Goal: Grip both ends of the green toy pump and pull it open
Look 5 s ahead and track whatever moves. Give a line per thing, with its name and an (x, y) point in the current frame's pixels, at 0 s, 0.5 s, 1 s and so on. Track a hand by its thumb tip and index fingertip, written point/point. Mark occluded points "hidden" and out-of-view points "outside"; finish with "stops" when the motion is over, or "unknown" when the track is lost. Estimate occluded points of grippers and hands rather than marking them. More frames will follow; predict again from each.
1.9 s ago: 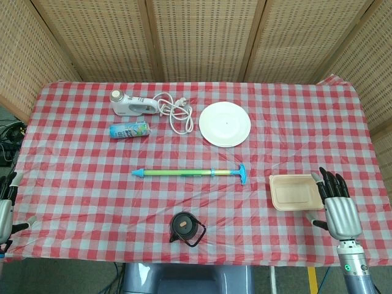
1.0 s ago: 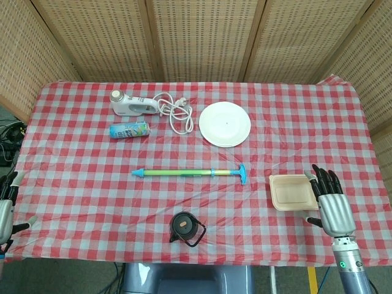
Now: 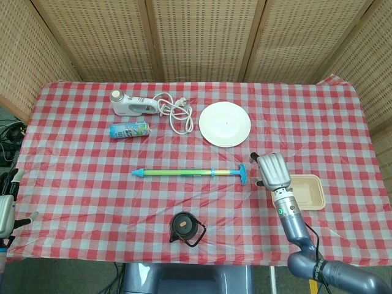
green toy pump: (190, 173) (190, 173) (190, 173) (190, 173) (190, 174) (189, 173) (186, 169) (181, 162) (174, 154) (174, 151) (175, 151)
left robot hand: (37, 213)/(23, 170) (40, 213)/(26, 170) (39, 212)/(25, 170) (39, 212)/(24, 170) (39, 212)/(25, 170) (39, 212)/(26, 170) (42, 205)/(28, 162) (57, 180)/(50, 143) (80, 163)/(80, 135) (102, 158)/(104, 136) (114, 158)/(116, 140)
right robot hand: (253, 179)/(251, 162) (244, 178)/(241, 162) (235, 178)/(233, 165) (231, 178)/(228, 165) (231, 178)/(229, 168) (231, 177)/(230, 169) (232, 174)/(230, 165) (229, 166)/(226, 157) (221, 159)/(220, 150) stops

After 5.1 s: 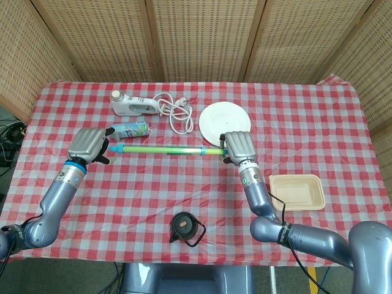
green toy pump: (176, 151) (178, 153) (178, 153) (179, 154) (178, 157) (176, 159) (175, 160) (176, 160) (179, 164) (181, 172) (180, 174)
left robot hand: (116, 158)/(118, 140) (124, 157)/(127, 143) (125, 158)/(129, 145) (122, 160)/(125, 148) (113, 166)/(115, 154) (99, 172)/(100, 160) (89, 175)/(89, 163) (86, 175)/(87, 163) (87, 177)/(87, 161) (86, 184)/(87, 151) (81, 190)/(79, 153)
right robot hand: (224, 157)/(222, 148) (225, 159)/(224, 150) (226, 159)/(225, 151) (230, 159)/(228, 151) (237, 159)/(236, 151) (248, 158)/(246, 150) (256, 159)/(254, 151) (261, 160)/(261, 152) (264, 163)/(263, 152) (266, 170)/(266, 149) (271, 180)/(273, 150)

